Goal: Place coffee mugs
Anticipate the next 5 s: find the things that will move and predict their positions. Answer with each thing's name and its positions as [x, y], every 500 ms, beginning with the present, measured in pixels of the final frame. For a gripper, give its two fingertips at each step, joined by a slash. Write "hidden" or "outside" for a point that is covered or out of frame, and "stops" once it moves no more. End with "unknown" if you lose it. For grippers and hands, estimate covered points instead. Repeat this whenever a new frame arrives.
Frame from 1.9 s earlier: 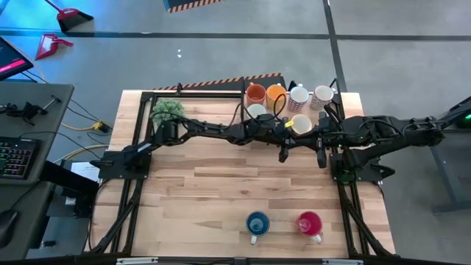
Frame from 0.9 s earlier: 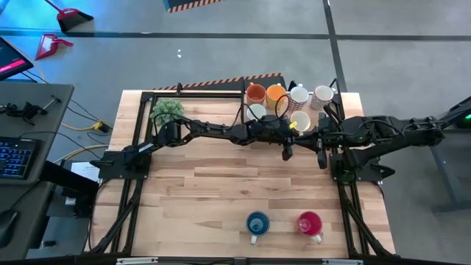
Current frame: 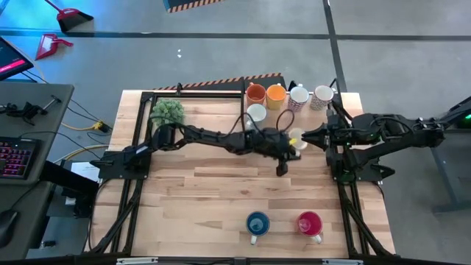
pink patterned mug: [297, 139] [293, 168] [297, 166] [296, 167] [296, 169] [296, 169] [296, 169] [298, 170] [309, 173] [318, 178] [321, 181]
robot's left gripper: [301, 156]/[301, 156] [295, 184]/[295, 184] [299, 184]/[299, 185] [300, 183]/[300, 183] [299, 185]/[299, 185] [297, 187]/[297, 188] [297, 187]/[297, 188] [296, 186]/[295, 189] [298, 179]/[298, 184] [299, 177]/[299, 183] [287, 172]/[287, 176]
robot's right gripper: [302, 138]/[302, 137] [301, 138]/[301, 136] [301, 139]/[301, 137] [301, 140]/[301, 138] [301, 140]/[301, 138] [301, 140]/[301, 138] [301, 142]/[301, 140] [301, 142]/[301, 141] [301, 143]/[301, 141] [302, 144]/[302, 143] [315, 131]/[315, 129]

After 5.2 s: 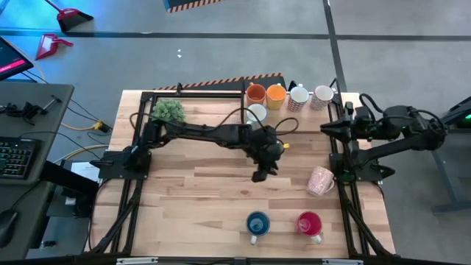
robot's left gripper: [279, 170]/[278, 174] [253, 169]/[252, 172] [240, 168]/[240, 171] [238, 164]/[238, 167] stops
robot's right gripper: [319, 130]/[319, 128] [319, 130]/[319, 128] [319, 136]/[320, 135] [329, 151]/[330, 150] [321, 167]/[321, 165] [321, 170]/[322, 169] [320, 170]/[321, 169] [319, 169]/[320, 168] [305, 173]/[306, 172] [321, 191]/[322, 190] [334, 197]/[335, 196]

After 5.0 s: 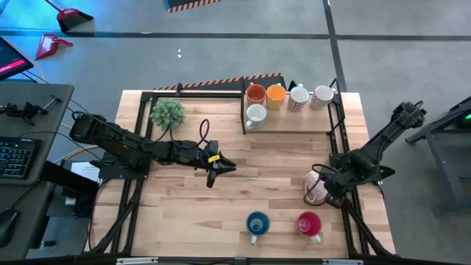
pink patterned mug: [316, 185] [316, 184] [312, 180] [305, 176] [301, 173] [300, 173] [297, 172] [294, 172] [291, 171] [284, 170] [277, 168]
robot's right gripper: [334, 197]/[335, 196] [330, 195]/[331, 193] [326, 189]/[327, 188] [320, 180]/[322, 179] [319, 176]/[320, 175] [316, 170]/[317, 169] [308, 169]/[309, 169] [308, 171]/[310, 171] [300, 168]/[305, 167] [291, 167]/[296, 167] [280, 166]/[284, 166]

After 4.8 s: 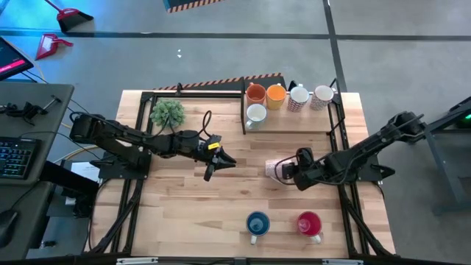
pink patterned mug: [278, 169] [276, 166] [274, 164] [276, 160] [294, 151] [300, 133] [307, 123] [317, 120] [321, 118] stops
robot's right gripper: [284, 168]/[289, 167] [274, 164]/[278, 163] [272, 161]/[273, 161] [275, 157]/[275, 157] [285, 153]/[285, 153] [289, 134]/[289, 134] [299, 123]/[299, 123] [310, 118]/[310, 118] [314, 116]/[314, 116] [314, 117]/[314, 117] [309, 114]/[314, 112]

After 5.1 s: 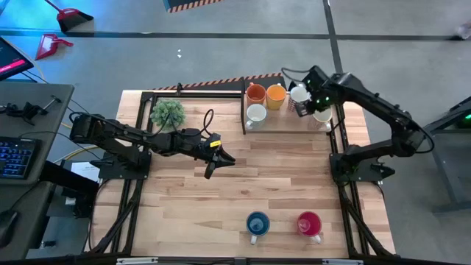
robot's left gripper: [235, 162]/[235, 164] [235, 162]/[235, 164] [235, 164]/[234, 166] [235, 165]/[234, 167] [235, 167]/[235, 169] [239, 188]/[239, 192] [245, 216]/[245, 220] [255, 212]/[255, 215] [251, 206]/[251, 210] [259, 213]/[259, 219] [257, 208]/[258, 215]
robot's right gripper: [307, 111]/[313, 109] [306, 118]/[310, 115] [290, 166]/[291, 161] [272, 197]/[274, 190] [266, 187]/[269, 180] [286, 161]/[289, 155] [303, 143]/[307, 137] [305, 140]/[309, 134] [306, 143]/[309, 136] [310, 143]/[313, 136] [314, 143]/[317, 136]

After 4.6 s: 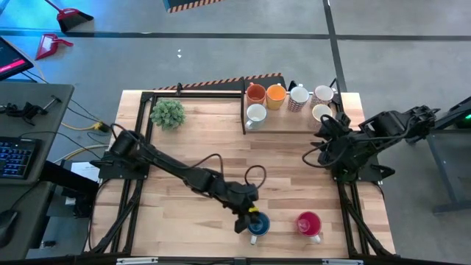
blue mug with white handle: [258, 225] [258, 225] [258, 225] [258, 225] [258, 227] [260, 215] [262, 204] [266, 181] [266, 158] [269, 158] [272, 153]
robot's left gripper: [260, 216]/[261, 222] [256, 207]/[258, 214] [255, 208]/[257, 214] [251, 211]/[253, 217] [254, 215]/[255, 221] [258, 213]/[258, 216] [267, 202]/[267, 202] [272, 160]/[272, 160] [267, 147]/[267, 147] [269, 145]/[269, 145] [271, 140]/[271, 140]
robot's right gripper: [311, 142]/[314, 136] [314, 142]/[317, 136] [315, 143]/[318, 136] [316, 144]/[318, 137] [315, 145]/[318, 139] [316, 145]/[319, 139] [317, 145]/[319, 138] [317, 144]/[319, 138] [311, 147]/[313, 141] [292, 157]/[297, 152] [282, 156]/[287, 152]

